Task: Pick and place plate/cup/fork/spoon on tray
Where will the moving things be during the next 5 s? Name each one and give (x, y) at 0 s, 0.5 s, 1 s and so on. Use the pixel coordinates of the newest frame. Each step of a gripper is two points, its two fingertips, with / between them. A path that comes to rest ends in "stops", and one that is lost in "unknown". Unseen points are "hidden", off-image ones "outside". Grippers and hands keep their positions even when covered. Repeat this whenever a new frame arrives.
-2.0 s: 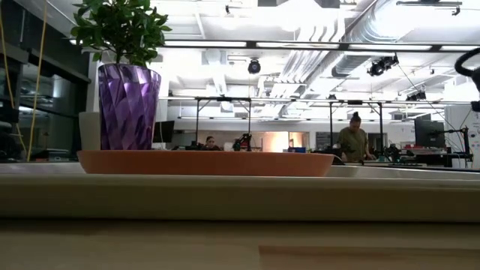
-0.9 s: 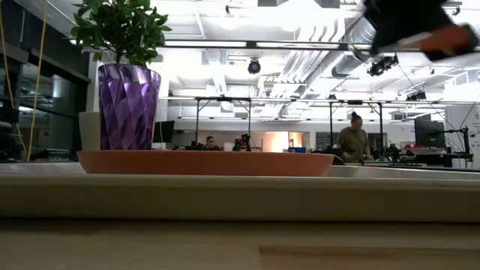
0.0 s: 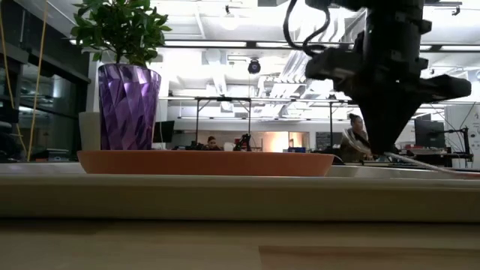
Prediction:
silver spoon: (409, 160) (386, 175) (386, 175) (379, 176) (371, 176) stops
robot's right gripper: (377, 153)/(377, 153) (373, 177)/(373, 177) (374, 177)/(374, 177) (377, 177)/(377, 177) (374, 186)/(374, 186) (377, 187)/(377, 187) (373, 187)/(379, 188) (369, 186)/(386, 188) (368, 174)/(386, 177) (328, 44)/(335, 55) outside

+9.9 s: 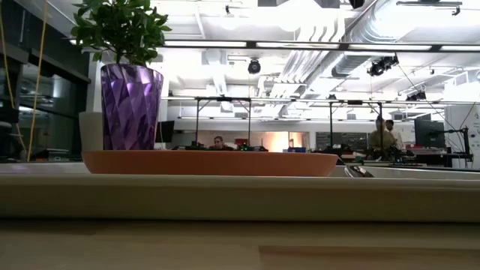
iridescent teal fork: hidden hidden hidden hidden hidden hidden hidden hidden (339, 9) (316, 11) (290, 5)

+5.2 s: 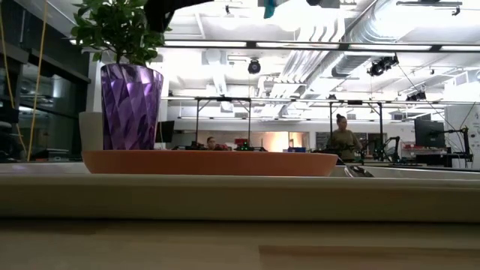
iridescent teal fork: (270, 3) (228, 2) hidden hidden hidden hidden hidden hidden hidden hidden hidden
robot's left gripper: (215, 1)/outside (243, 5)/outside (244, 4)/(244, 2) (219, 19)/(219, 19) outside outside outside outside outside outside outside

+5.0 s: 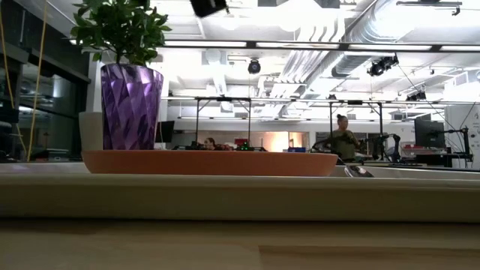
iridescent teal fork: hidden hidden (437, 21) (379, 69) (373, 121) (366, 140) (360, 157) (352, 166) (345, 173) (341, 178) (338, 178)
white tray: (242, 192) (242, 192) (242, 192) (242, 192) (242, 192) (241, 194) (239, 197) (237, 199) stops
orange plate: (210, 163) (210, 163) (210, 163) (210, 163) (210, 163) (206, 163) (197, 164) (188, 164) (181, 164) stops
robot's right gripper: outside outside (392, 24)/(392, 24) (349, 46)/(349, 46) (341, 86)/(341, 86) (339, 109)/(339, 109) (340, 143)/(340, 144) (331, 150)/(331, 150) (328, 172)/(328, 173) (330, 181)/(330, 185) (331, 173)/(330, 182)

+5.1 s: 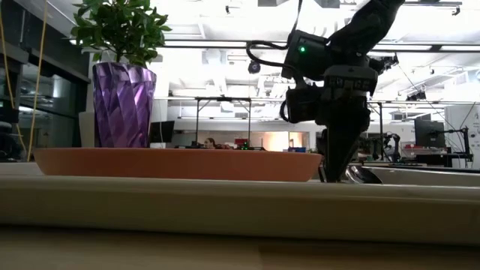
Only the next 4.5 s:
white tray: (235, 200) (235, 200) (235, 200) (235, 200) (235, 200) (236, 198) (243, 191) stops
orange plate: (178, 164) (178, 164) (178, 164) (178, 164) (179, 164) (183, 164) (216, 163) stops
purple faceted cup: (124, 113) (124, 113) (124, 113) (124, 113) (124, 113) (126, 113) (139, 115) stops
robot's right gripper: (332, 169)/(330, 181) (353, 133)/(351, 146) (368, 81)/(368, 87) (366, 110)/(366, 110) (346, 144)/(346, 144) (340, 176)/(340, 176) (332, 171)/(332, 171) (307, 33)/(307, 33) outside outside

